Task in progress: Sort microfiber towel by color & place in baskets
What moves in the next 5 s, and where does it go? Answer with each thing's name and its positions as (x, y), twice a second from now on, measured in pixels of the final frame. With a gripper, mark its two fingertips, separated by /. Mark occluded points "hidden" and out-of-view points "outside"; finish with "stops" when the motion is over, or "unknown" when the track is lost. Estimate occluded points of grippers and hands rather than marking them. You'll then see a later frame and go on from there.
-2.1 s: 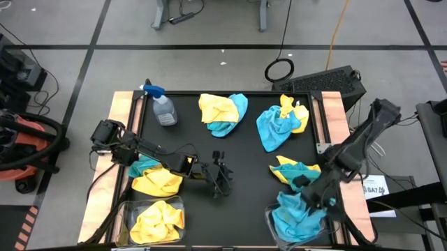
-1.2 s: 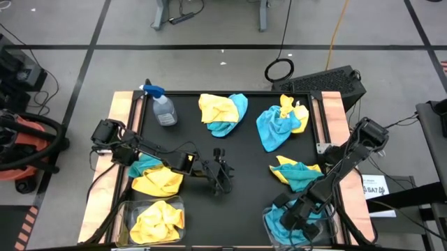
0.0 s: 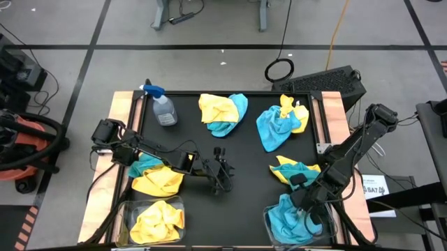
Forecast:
teal towel: (297, 175) (297, 175) (297, 175) (297, 175) (297, 175) (297, 175) (296, 175) (296, 176) (295, 178) (294, 180) (290, 183)
robot's right gripper: (299, 210)/(296, 205) (291, 216)/(290, 214) (291, 218)/(289, 215) (294, 211)/(290, 203) (302, 189)/(300, 180) (304, 187)/(303, 178) (305, 187)/(304, 176) (304, 185)/(304, 179) (303, 186)/(303, 186) (302, 187)/(302, 187) (297, 180)/(297, 180)

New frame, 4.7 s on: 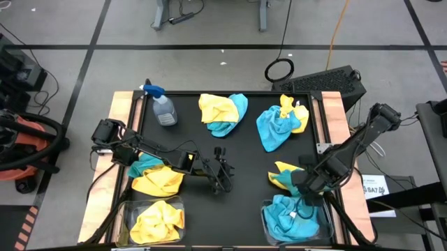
teal towel: (293, 181) (287, 184) (283, 188) (294, 204) (293, 209) (290, 211) (286, 212) stops
robot's left gripper: (234, 169)/(234, 175) (234, 169)/(234, 175) (234, 169)/(234, 175) (234, 169)/(234, 175) (234, 169)/(234, 175) (234, 169)/(234, 175) (234, 169)/(234, 175) (234, 169)/(234, 175) (234, 169)/(234, 175) (236, 169)/(235, 174) (228, 157)/(227, 162)
robot's right gripper: (300, 185)/(300, 185) (295, 180)/(295, 179) (295, 185)/(295, 185) (311, 203)/(311, 203) (304, 209)/(304, 209) (298, 212)/(298, 212) (294, 218)/(294, 218) (291, 221)/(291, 221) (292, 224)/(291, 220) (293, 231)/(291, 222) (292, 225)/(288, 215)

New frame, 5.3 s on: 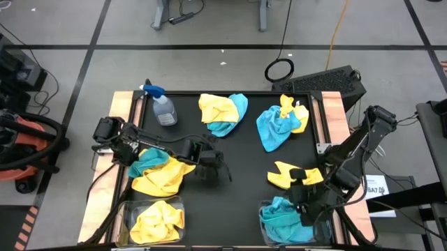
yellow towel: (166, 167) (166, 167) (166, 167) (167, 166) (169, 159) (194, 146) (205, 139) (212, 136) (216, 134) (221, 133) (225, 138)
yellow towel with white tag: (158, 181) (158, 181) (158, 181) (158, 181) (161, 179) (187, 174) (197, 172) stops
teal towel: (147, 162) (147, 162) (147, 162) (148, 161) (149, 159) (170, 147) (182, 142) (188, 140) stops
robot's left gripper: (214, 152)/(213, 157) (192, 160)/(191, 168) (192, 162)/(192, 169) (193, 165)/(193, 166) (191, 149)/(191, 149) (199, 127)/(199, 127) (203, 109)/(203, 109) (213, 114)/(213, 114) (223, 123)/(223, 123) (234, 142)/(234, 142) (217, 179)/(217, 179)
robot's right gripper: (285, 206)/(283, 196) (281, 192)/(279, 182) (279, 192)/(278, 182) (278, 191)/(276, 182) (271, 189)/(269, 179) (255, 181)/(254, 171) (229, 165)/(230, 156) (219, 148)/(220, 139) (215, 147)/(216, 132) (213, 135)/(214, 128) (215, 128)/(215, 128)

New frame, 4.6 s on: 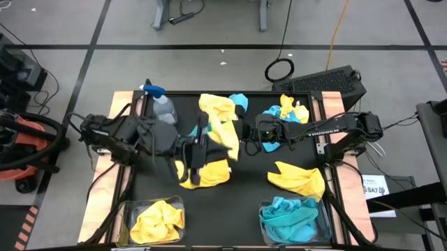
yellow towel: (222, 132) (226, 139) (235, 147) (246, 156) (248, 164) (242, 167) (181, 178) (160, 196) (158, 208) (158, 211) (157, 212)
robot's left gripper: (233, 151)/(233, 151) (214, 178)/(213, 179) (214, 148)/(214, 162) (222, 134)/(227, 158) (232, 140)/(234, 155) (227, 150)/(227, 150) (186, 167)/(186, 167) (160, 185)/(160, 186) (160, 214)/(159, 215) (158, 229)/(158, 230) (156, 226)/(156, 227)
robot's right gripper: (214, 132)/(214, 129) (217, 127)/(217, 127) (230, 135)/(230, 135) (238, 147)/(238, 147) (239, 154)/(239, 154) (242, 160)/(241, 155) (246, 165)/(243, 152) (246, 165)/(243, 153) (246, 165)/(243, 153) (247, 165)/(244, 154) (243, 172)/(240, 160)

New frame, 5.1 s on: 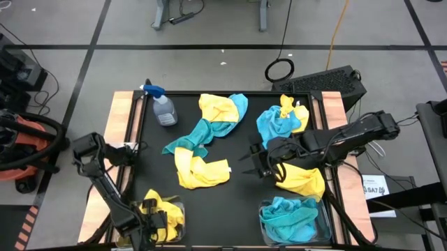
robot's left gripper: (157, 226)/(157, 227) (154, 228)/(154, 236) (149, 230)/(149, 241) (173, 205)/(172, 217) (187, 171)/(188, 183) (193, 147)/(196, 157) (194, 139)/(197, 148) (195, 132)/(198, 141) (196, 134)/(199, 142) (195, 138)/(197, 143) (196, 141)/(196, 142)

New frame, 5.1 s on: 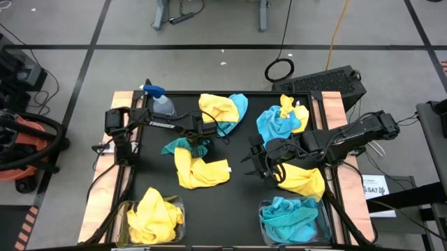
teal towel: (191, 141) (191, 141) (196, 138) (205, 132) (210, 134) (214, 140) (219, 147) (222, 151) (224, 154) (248, 182) (265, 202)
robot's left gripper: (196, 141)/(196, 142) (196, 141)/(196, 142) (199, 139)/(199, 139) (203, 133)/(203, 134) (207, 135)/(207, 135) (209, 142)/(209, 143) (217, 149)/(217, 149) (216, 148)/(215, 151) (208, 149)/(207, 158) (206, 151)/(204, 163) (212, 155)/(210, 167)
robot's right gripper: (245, 173)/(241, 162) (244, 173)/(240, 162) (238, 171)/(235, 160) (232, 163)/(230, 151) (217, 161)/(216, 148) (211, 151)/(210, 132) (207, 157)/(205, 139) (208, 150)/(207, 149) (221, 152)/(221, 151) (260, 181)/(260, 181) (284, 215)/(284, 215)

